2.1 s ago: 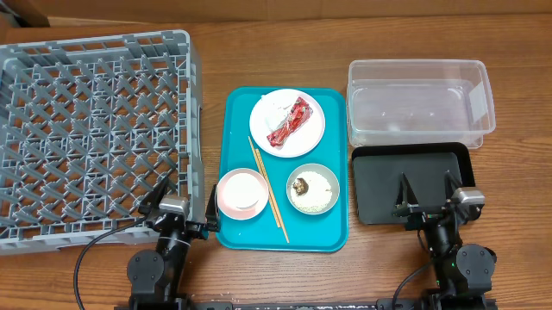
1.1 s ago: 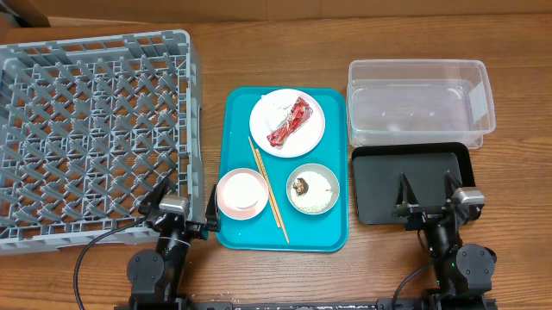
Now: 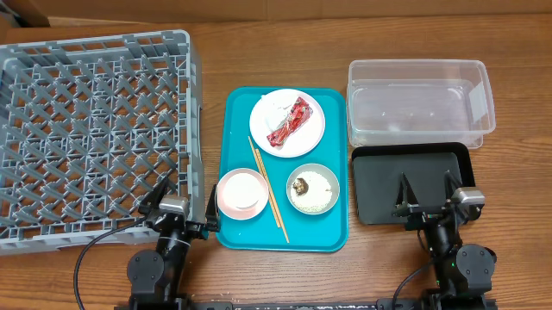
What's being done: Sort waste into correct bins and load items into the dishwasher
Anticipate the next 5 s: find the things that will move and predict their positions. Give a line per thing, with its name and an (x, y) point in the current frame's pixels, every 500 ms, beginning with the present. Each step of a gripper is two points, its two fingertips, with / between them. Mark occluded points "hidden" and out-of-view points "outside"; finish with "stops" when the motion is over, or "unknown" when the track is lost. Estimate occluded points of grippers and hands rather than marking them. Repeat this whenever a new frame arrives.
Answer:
red wrapper: (290, 121) (290, 121) (290, 121) (290, 121) (290, 121) (305, 115) (346, 95) (386, 108) (365, 105) stops
crumpled white napkin: (278, 111) (278, 111) (278, 111) (278, 111) (278, 111) (295, 97) (337, 61) (386, 116) hidden (390, 118) (390, 118)
robot's left gripper: (169, 179)/(214, 186) (166, 184)/(211, 188) (153, 190)/(201, 189) (156, 188)/(203, 186) stops
robot's right gripper: (402, 175)/(446, 174) (405, 173)/(446, 175) (404, 139)/(448, 141) (362, 111)/(401, 112) (277, 92)/(317, 90) (274, 125)/(295, 128) (339, 83)/(340, 83) (393, 92)/(416, 103) (363, 127)/(395, 130) (294, 201)/(316, 190) (290, 220)/(305, 211)

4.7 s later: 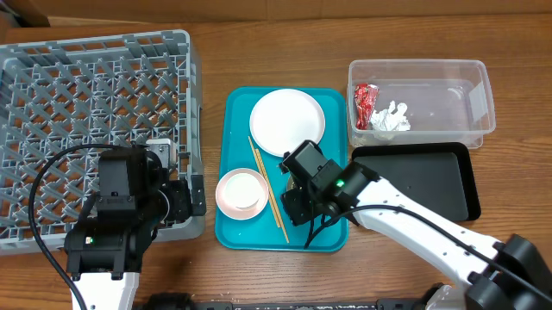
grey bowl: (312, 189) hidden (316, 200) hidden (363, 161) (386, 164) (396, 162) (405, 160) (414, 158) (377, 142) (340, 127)
white rice: hidden hidden hidden hidden (365, 166) (392, 171) (400, 177) (407, 182) (415, 187) stops
brown food scrap: hidden hidden hidden hidden hidden (394, 171) (408, 178) (422, 185) (436, 192) hidden hidden
robot's right gripper: (287, 209)/(308, 198) (294, 219)/(302, 214) (300, 214)/(302, 214) (301, 205)/(301, 205) (343, 156)/(343, 156) (379, 151)/(379, 151) (407, 147)/(407, 147) (429, 141)/(429, 141) (429, 141)/(429, 141) (400, 162)/(400, 162) (343, 138)/(343, 138)

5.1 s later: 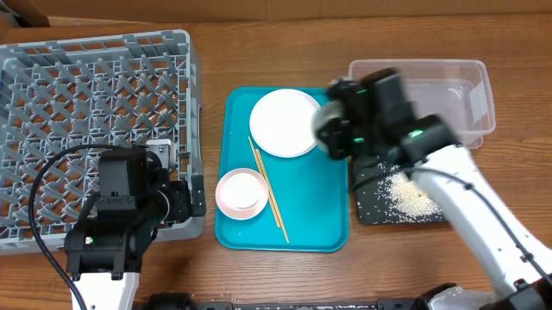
grey bowl: (332, 124) (285, 115) (280, 123) (282, 127) stops
white cup: (242, 191) (242, 191) (242, 191) (248, 190) (270, 164) (292, 139) (294, 134) (296, 129) stops
robot's left gripper: (156, 187)/(203, 184) (156, 186)/(203, 184) (156, 187)/(203, 185) (156, 187)/(203, 185) (158, 186)/(205, 184) (240, 127)/(264, 144) (273, 128)/(282, 157) (282, 122)/(291, 155) (288, 113)/(297, 145) (294, 115)/(303, 146) (297, 116)/(304, 141)
robot's right gripper: (321, 134)/(322, 134) (276, 136)/(277, 135) (263, 141)/(282, 130) (260, 189)/(266, 185) (340, 110)/(340, 110) (311, 133)/(311, 133) (326, 115)/(326, 115) (316, 122)/(316, 122) stops

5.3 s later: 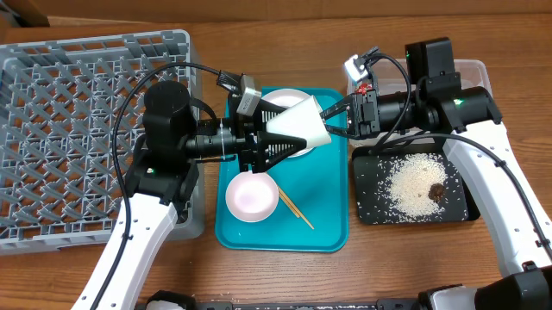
white cup: (298, 126) (225, 122) (135, 151) (113, 175) (110, 186) (110, 184) (111, 180) (115, 178) (118, 183) (115, 182) (114, 181)
robot's left gripper: (296, 118)/(303, 141) (224, 119)/(241, 123) (104, 167)/(132, 153) (103, 192)/(131, 178) (99, 192)/(127, 177) (100, 191)/(128, 176) (99, 187)/(127, 173) (105, 183)/(131, 170) (100, 193)/(142, 172) (202, 131)/(247, 135) (256, 174)/(287, 182)
robot's right gripper: (314, 122)/(315, 123) (377, 118)/(389, 124) (404, 127)/(419, 133) (405, 132)/(420, 138) (405, 132)/(420, 138) (405, 132)/(420, 138) (405, 133)/(420, 139) (405, 133)/(420, 139) (405, 134)/(420, 140) (404, 134)/(433, 144) (404, 134)/(436, 145)

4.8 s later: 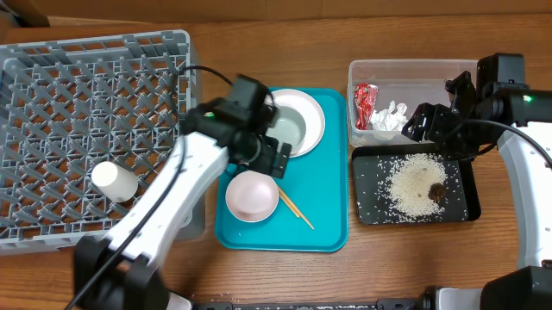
pink bowl: (252, 196) (251, 194) (245, 183) (228, 164) (179, 125) (138, 99) (111, 110) (103, 126) stops
robot's left gripper: (245, 156)/(285, 166) (266, 191)/(281, 195) (272, 197)/(272, 197) (249, 152)/(249, 152) (165, 103)/(165, 103) (141, 102)/(141, 102) (107, 124)/(114, 119) (118, 106)/(142, 103) (266, 104)/(295, 124) (285, 139)/(297, 147) (288, 145)/(289, 145)

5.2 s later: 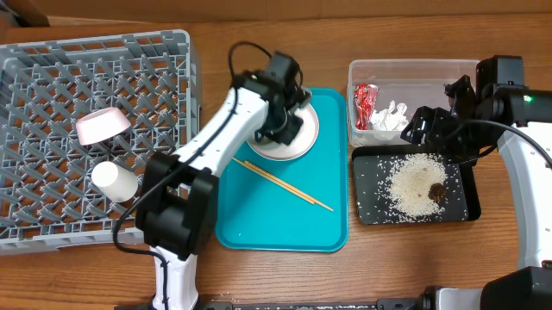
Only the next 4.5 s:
grey bowl: (278, 123) (217, 102) (156, 81) (145, 100) (138, 111) stops
white plate: (281, 126) (281, 126) (281, 126) (281, 126) (281, 126) (281, 126) (284, 123) (288, 120) (297, 121) (297, 121)
wooden chopstick: (271, 179) (271, 179) (271, 179) (271, 179) (271, 179) (271, 179) (273, 178) (277, 177) (216, 239) (218, 240)
wooden chopstick: (289, 186) (289, 186) (289, 186) (289, 186) (289, 186) (289, 186) (286, 187) (282, 189) (260, 180) (241, 186)
robot's left gripper: (286, 134)/(286, 134) (203, 67)/(204, 67) (155, 76)/(155, 76) (118, 100)/(119, 84) (130, 94)/(156, 83) (243, 139)/(284, 125) (272, 193)/(311, 184) (281, 197)/(283, 196) (261, 185)/(261, 185) (236, 169)/(253, 164)

